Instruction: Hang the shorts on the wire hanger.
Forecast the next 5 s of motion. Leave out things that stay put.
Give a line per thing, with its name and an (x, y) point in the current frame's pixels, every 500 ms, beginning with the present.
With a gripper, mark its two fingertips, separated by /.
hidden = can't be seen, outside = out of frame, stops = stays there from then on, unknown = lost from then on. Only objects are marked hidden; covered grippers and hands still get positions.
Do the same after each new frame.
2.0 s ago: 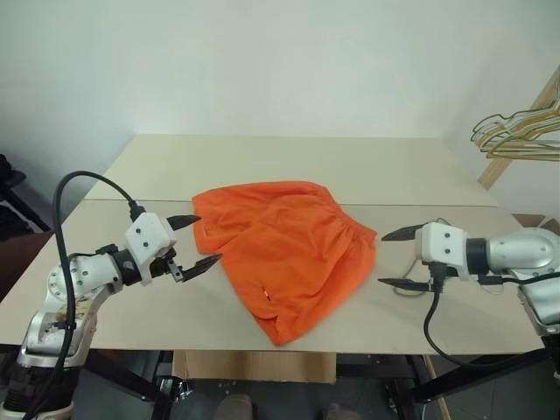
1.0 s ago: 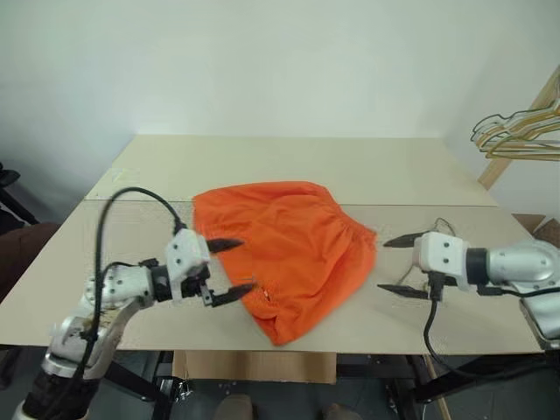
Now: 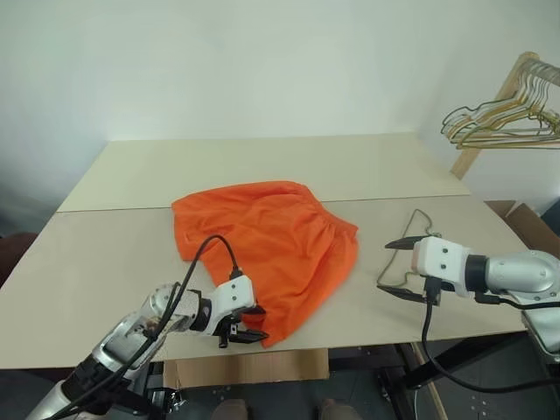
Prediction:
orange shorts: (269, 251) (269, 251) (263, 253) (255, 257) (246, 260) (243, 259) (247, 268) (249, 273) stops
left gripper: (266, 312)/(269, 336) (267, 318)/(269, 326) (252, 319)/(253, 324) (227, 319)/(228, 323) (201, 318)/(202, 323) (195, 314)/(196, 319) (177, 318)/(178, 326) (177, 302)/(180, 324) (175, 255)/(185, 299) (213, 266)/(220, 309) (218, 270)/(225, 313)
right gripper: (384, 247)/(376, 286) (385, 245)/(378, 285) (372, 244)/(369, 280) (350, 241)/(353, 271) (328, 239)/(338, 263) (327, 257)/(330, 264) (334, 287)/(337, 292) (349, 275)/(348, 289) (374, 223)/(364, 255) (372, 241)/(385, 254) (372, 254)/(396, 266)

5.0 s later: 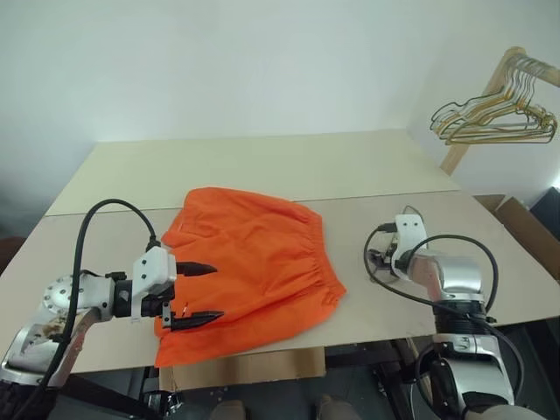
green wire hanger: (407, 248) (400, 247) (396, 245) (401, 248) (396, 245) (398, 245) (400, 246) (393, 244) (381, 221) (345, 177) (299, 160)
left gripper: (218, 270)/(225, 313) (219, 273)/(225, 316) (220, 274)/(226, 316) (222, 276)/(227, 318) (222, 276)/(227, 318) (224, 277)/(229, 319) (227, 277)/(232, 319) (226, 280)/(232, 323) (233, 259)/(244, 297) (237, 220)/(249, 243) (238, 182)/(244, 194)
right gripper: (372, 254)/(396, 266) (388, 259)/(393, 262) (388, 255)/(392, 258) (376, 250)/(394, 261) (369, 255)/(390, 264) (375, 260)/(389, 266) (384, 263)/(389, 267) (385, 264)/(389, 267) (377, 250)/(381, 252) (350, 224)/(354, 225) (315, 216)/(318, 215)

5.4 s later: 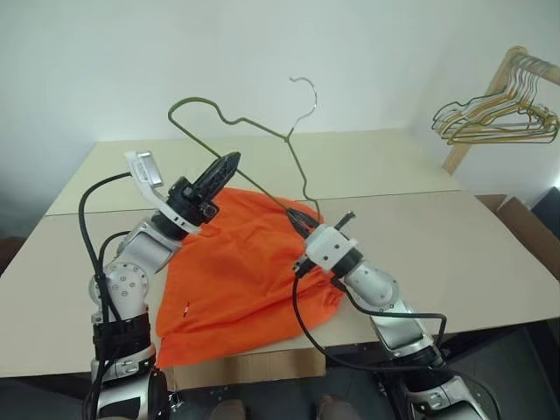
green wire hanger: (263, 147) (258, 146) (242, 144) (237, 145) (245, 151) (250, 152) (256, 143) (322, 183) (386, 244) (389, 264) (373, 261)
left gripper: (238, 152)/(241, 155) (235, 153)/(237, 156) (209, 151)/(211, 153) (195, 151)/(197, 154) (202, 155)/(204, 159) (209, 163)/(212, 168) (222, 183)/(228, 196) (227, 213)/(239, 236) (232, 239)/(246, 270) (238, 249)/(250, 281) (238, 253)/(251, 285)
right gripper: (286, 209)/(289, 207) (285, 214)/(300, 200) (316, 224)/(325, 224) (320, 239)/(324, 252) (303, 244)/(308, 258) (297, 241)/(303, 256) (298, 236)/(300, 243) (346, 250)/(346, 253) (402, 290)/(402, 293) (408, 307)/(408, 309) (395, 303)/(395, 306)

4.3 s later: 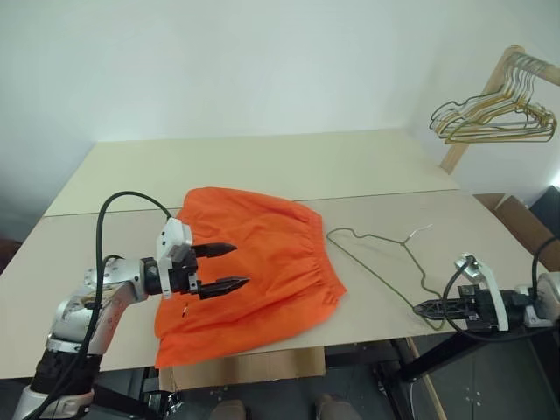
orange shorts: (245, 275) (245, 274) (246, 274) (247, 273) (247, 273) (250, 270) (251, 265) (245, 267) (239, 269) (236, 272) (234, 276)
green wire hanger: (395, 265) (379, 262) (364, 259) (353, 250) (342, 244) (333, 234) (324, 216) (303, 206) (285, 198) (277, 202) (274, 206)
left gripper: (238, 248)/(250, 279) (238, 251)/(251, 283) (238, 255)/(251, 287) (236, 258)/(250, 289) (236, 260)/(251, 292) (239, 261)/(254, 294) (237, 242)/(249, 275) (229, 190)/(235, 225) (225, 155)/(226, 189) (235, 183)/(234, 205) (235, 191)/(236, 208)
right gripper: (413, 308)/(413, 311) (400, 304)/(400, 308) (387, 301)/(387, 304) (373, 290)/(373, 292) (359, 284)/(359, 287) (349, 273)/(349, 275) (343, 257)/(343, 260) (333, 248)/(333, 251) (323, 241)/(324, 244) (318, 242)/(319, 245) (318, 243)/(318, 246)

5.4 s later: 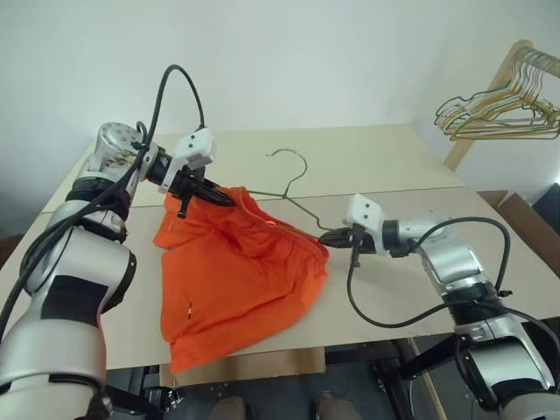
orange shorts: (234, 276) (230, 272) (225, 270) (223, 269) (223, 268) (230, 266) (234, 265) (245, 262) (257, 254) (262, 252) (264, 255)
green wire hanger: (273, 203) (268, 191) (265, 187) (265, 186) (264, 188) (256, 199) (252, 194) (251, 204) (258, 199) (262, 196) (266, 200)
left gripper: (232, 198)/(236, 205) (223, 192)/(226, 198) (219, 188)/(223, 194) (218, 187)/(222, 193) (216, 188)/(219, 194) (207, 196)/(210, 202) (203, 192)/(207, 198) (201, 202)/(204, 207) (209, 204)/(212, 209) (213, 204)/(217, 210) (218, 207)/(221, 213)
right gripper: (318, 238)/(318, 241) (333, 221)/(327, 241) (333, 232)/(328, 245) (314, 250)/(313, 257) (306, 258)/(307, 260) (324, 242)/(325, 245) (329, 247)/(330, 249) (336, 226)/(337, 229) (331, 204)/(331, 208) (321, 200)/(319, 208) (319, 201)/(315, 217)

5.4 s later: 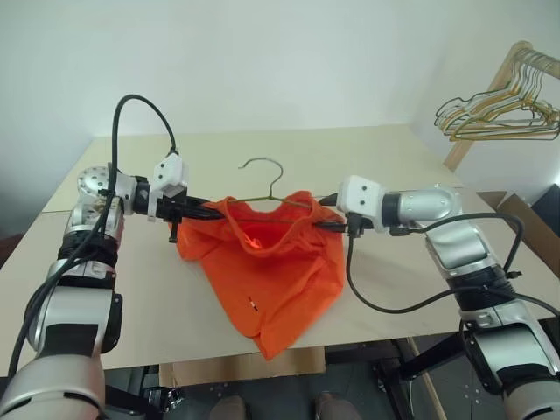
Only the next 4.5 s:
orange shorts: (265, 258) (270, 267) (269, 264) (296, 257) (328, 245) (403, 237) (475, 225) (493, 218) (490, 225) (490, 229)
green wire hanger: (269, 204) (277, 211) (277, 206) (315, 187) (365, 171) (467, 167) (549, 168) hidden hidden hidden
left gripper: (221, 209)/(225, 216) (227, 214)/(231, 221) (227, 199)/(233, 216) (193, 163)/(203, 197) (201, 154)/(211, 188) (207, 153)/(222, 187) (214, 153)/(229, 185) (214, 158)/(230, 190) (213, 163)/(231, 196) (213, 163)/(231, 196)
right gripper: (318, 202)/(312, 224) (319, 217)/(313, 227) (318, 219)/(313, 227) (354, 210)/(350, 215) (393, 202)/(389, 207) (476, 201)/(473, 204) (544, 191)/(543, 194) outside outside outside

